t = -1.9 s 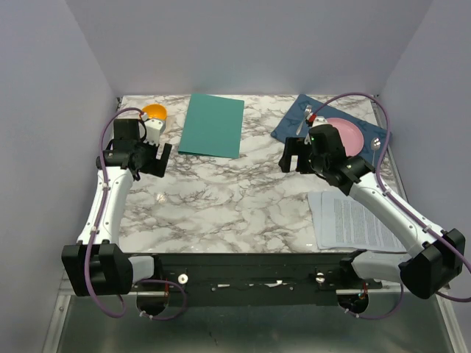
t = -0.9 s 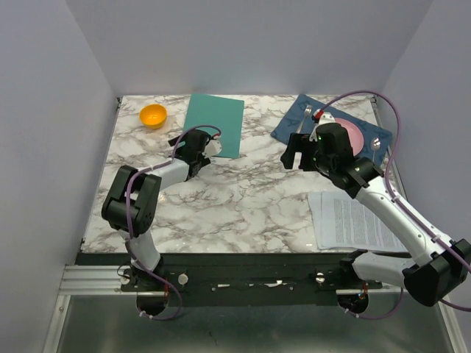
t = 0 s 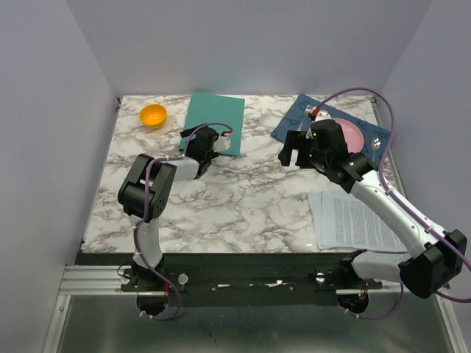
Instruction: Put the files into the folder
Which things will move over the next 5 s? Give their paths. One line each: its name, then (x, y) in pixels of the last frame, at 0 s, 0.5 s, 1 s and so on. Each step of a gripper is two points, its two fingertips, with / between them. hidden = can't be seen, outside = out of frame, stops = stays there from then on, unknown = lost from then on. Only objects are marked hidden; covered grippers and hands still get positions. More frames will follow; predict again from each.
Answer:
teal folder: (213, 124) (213, 124) (213, 123) (211, 123) (207, 134) (205, 150) (203, 155) (205, 156) (224, 162) (224, 182) (219, 207)
robot's left gripper: (184, 132)/(192, 150) (184, 132)/(192, 150) (184, 133)/(191, 148) (186, 140)/(187, 141) (176, 146)/(176, 146) (172, 169)/(172, 169) (171, 177)/(171, 177) (175, 181)/(177, 182) (171, 177)/(182, 182) (154, 164)/(178, 174) (158, 163)/(182, 175)
robot's right gripper: (280, 155)/(304, 156) (281, 154)/(304, 156) (281, 152)/(303, 154) (281, 156)/(301, 158) (269, 164)/(289, 168) (239, 168)/(252, 178) (225, 170)/(235, 182) (225, 169)/(226, 170) (248, 158)/(248, 158) (256, 171)/(256, 171) (279, 210)/(279, 210)

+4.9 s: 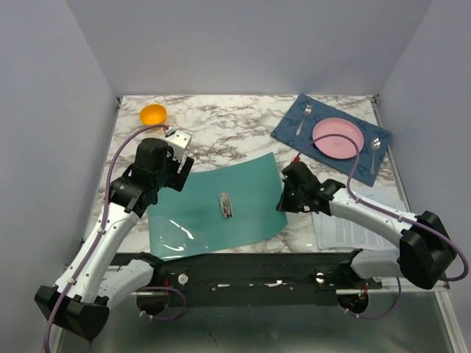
printed paper sheet: (366, 221) (366, 221) (366, 221) (366, 221) (366, 221) (366, 221) (366, 220) (322, 209) (281, 207) stops
printed paper sheet: (358, 219) (358, 219) (358, 219) (358, 219) (358, 219) (358, 219) (358, 219) (317, 211) (276, 211) stops
robot's left gripper: (157, 163)/(181, 174) (162, 168)/(185, 179) (161, 169)/(183, 182) (159, 173)/(181, 186) (157, 174)/(179, 186) (156, 176)/(177, 188) (154, 176)/(176, 188) stops
robot's right gripper: (278, 208)/(278, 208) (284, 219)/(284, 219) (281, 210)/(299, 218) (302, 191)/(320, 197) (306, 187)/(319, 190) (309, 191)/(318, 193) (313, 193)/(313, 193) (278, 192)/(278, 192) (235, 220)/(236, 219) (263, 196)/(282, 195) (303, 203)/(321, 210)

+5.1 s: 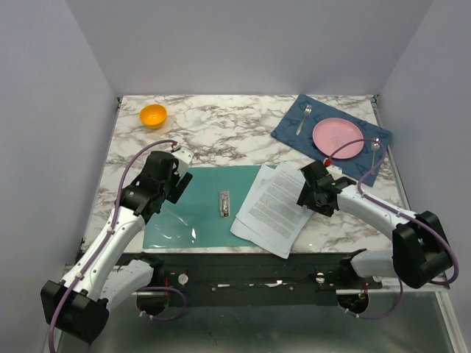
printed paper sheet: (278, 207) (278, 207) (276, 198) (258, 170) (217, 179) (213, 184) (208, 193) (202, 191) (194, 183) (190, 192) (188, 198)
robot's left gripper: (151, 174)/(173, 187) (149, 173)/(172, 187) (132, 186)/(155, 198) (122, 195)/(144, 206) (125, 200)/(147, 210) (131, 203)/(150, 215) (131, 204)/(151, 217) (132, 205)/(151, 218) (131, 204)/(150, 218) (131, 205)/(150, 218) (127, 202)/(147, 216)
robot's right gripper: (303, 204)/(320, 211) (306, 207)/(310, 209) (305, 199)/(305, 199) (269, 152)/(269, 152) (233, 170)/(233, 170) (222, 169)/(222, 169) (217, 177)/(217, 177) (211, 175)/(211, 175) (205, 168)/(205, 168) (203, 180)/(203, 180) (198, 184)/(198, 184)

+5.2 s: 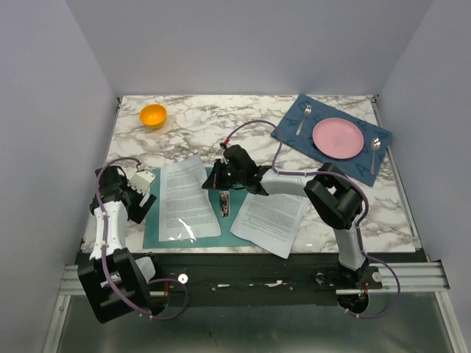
teal folder: (217, 207) (217, 207) (217, 207) (219, 207) (223, 206) stops
robot's left gripper: (120, 200)/(141, 213) (122, 209)/(141, 221) (125, 207)/(142, 220) (132, 202)/(148, 217) (141, 198)/(155, 213) (142, 199)/(156, 214) (142, 202)/(156, 216) (139, 204)/(155, 218) (110, 164)/(133, 175) (171, 166)/(185, 178) (210, 184)/(219, 194)
robot's right gripper: (203, 187)/(203, 187) (205, 193)/(209, 194) (209, 211)/(211, 211) (215, 215)/(215, 215) (217, 214)/(217, 214) (210, 208)/(210, 208) (212, 214)/(212, 214) (208, 216)/(212, 216) (216, 212)/(224, 212) (243, 210)/(246, 210) (238, 211)/(240, 211)

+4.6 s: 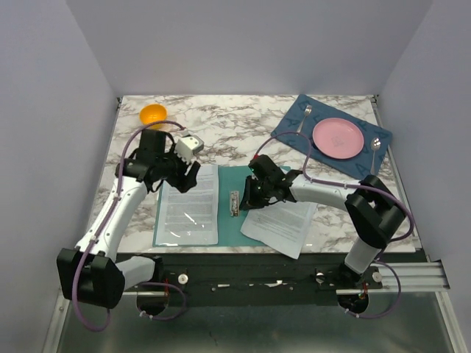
printed paper sheet: (188, 205) (188, 205) (188, 205) (188, 198) (191, 188) (191, 187) stops
printed paper sheet: (281, 212) (281, 212) (280, 212) (278, 218) (277, 226) (275, 222) (274, 220) (271, 220) (268, 220) (265, 219) (263, 219)
robot's left gripper: (183, 172)/(196, 183) (215, 187)/(224, 196) (223, 196)/(229, 202) (225, 195)/(228, 198) (222, 185)/(227, 190) (214, 198)/(220, 204) (218, 194)/(224, 200) (220, 198)/(224, 202) (219, 199)/(222, 202) stops
robot's right gripper: (240, 208)/(242, 208) (239, 213)/(241, 214) (237, 214)/(238, 215) (235, 213)/(235, 213) (238, 201)/(239, 201) (236, 196)/(237, 196) (244, 194)/(246, 195) (237, 206)/(238, 206) (235, 204)/(236, 204) (233, 203)/(233, 203) (232, 203)/(232, 203)

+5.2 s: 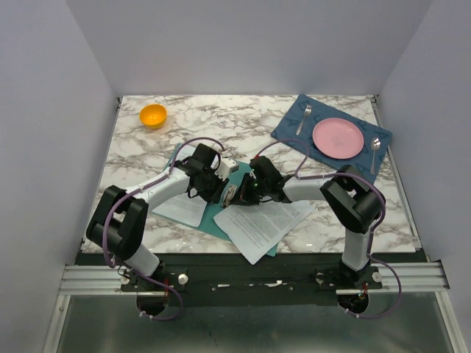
printed paper sheet: (263, 219) (279, 227) stops
robot's left gripper: (217, 199)/(219, 201) (217, 199)/(220, 201) (217, 194)/(221, 198) (216, 193)/(223, 200) (218, 201)/(223, 205) (221, 206)/(225, 210) (222, 207)/(225, 209) (224, 209)/(224, 209) (226, 209)/(226, 209) (233, 207)/(233, 207) (203, 172)/(207, 174)
robot's right gripper: (232, 203)/(232, 203) (243, 213)/(244, 213) (233, 197)/(234, 197) (233, 208)/(234, 208) stops

